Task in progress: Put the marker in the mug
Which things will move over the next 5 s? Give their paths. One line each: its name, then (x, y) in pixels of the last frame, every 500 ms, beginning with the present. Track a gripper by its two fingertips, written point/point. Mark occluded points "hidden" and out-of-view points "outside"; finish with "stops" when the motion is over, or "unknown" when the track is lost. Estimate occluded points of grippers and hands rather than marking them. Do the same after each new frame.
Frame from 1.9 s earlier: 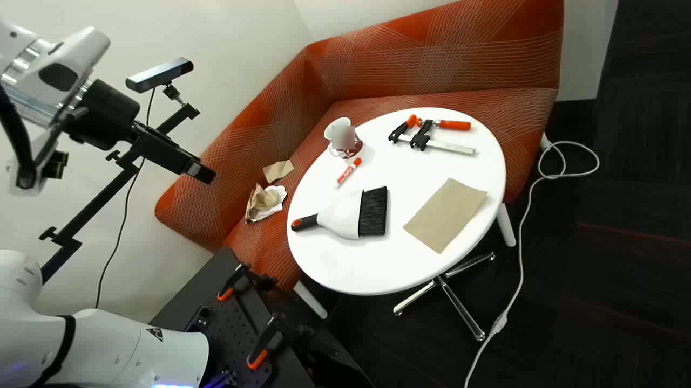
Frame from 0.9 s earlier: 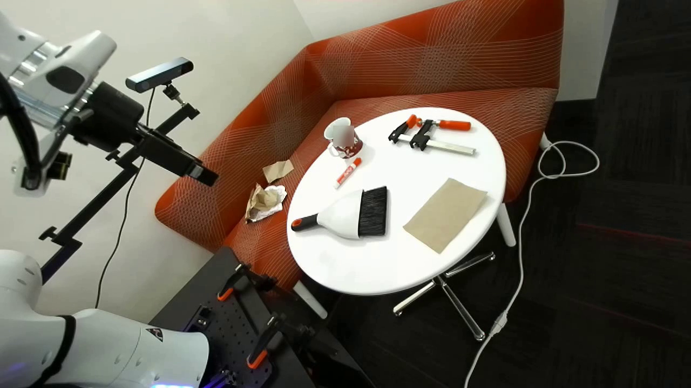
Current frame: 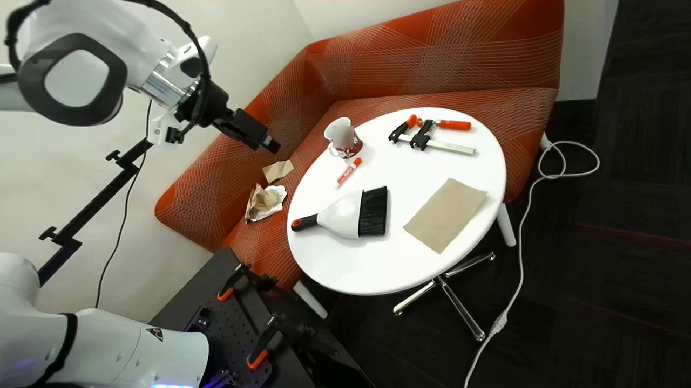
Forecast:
gripper: (277, 149)/(258, 147) (308, 138)/(289, 134) (314, 137)/(295, 134) (320, 145)/(301, 140) (340, 156)/(320, 151) (352, 166)/(331, 161) (354, 167)/(333, 163) (358, 166)/(337, 163) (362, 166)/(342, 163) (361, 169)/(347, 166) (357, 169)/(353, 168)

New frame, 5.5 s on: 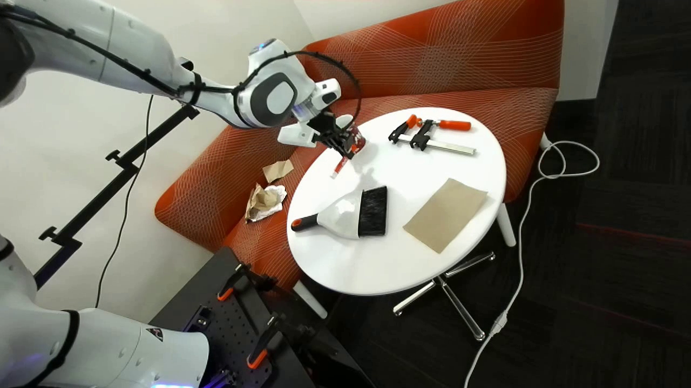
red and white marker: (344, 162) (323, 139) (307, 122) (304, 117) (312, 117) (316, 114) (316, 108) (313, 100) (310, 97) (311, 100) (319, 105)
gripper: (352, 156)/(347, 156) (330, 133)/(326, 133) (315, 112)/(311, 113) (312, 111)/(308, 112) (320, 111)/(315, 112) (324, 107)/(319, 108) (321, 100)/(316, 102) (316, 89)/(311, 93) (307, 87)/(302, 91) (310, 90)/(304, 93) (314, 94)/(309, 98)

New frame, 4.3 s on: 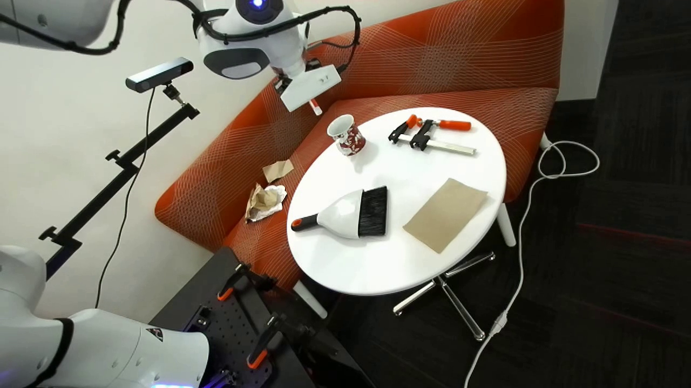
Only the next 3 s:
red and white marker: (309, 98) (316, 103) (324, 108) (331, 114) hidden hidden hidden
gripper: (309, 89)/(304, 92) (312, 92)/(307, 96) (318, 96)/(313, 99) (325, 98)/(321, 101) (332, 107)/(327, 110) (338, 114)/(331, 118) (338, 104)/(319, 117)

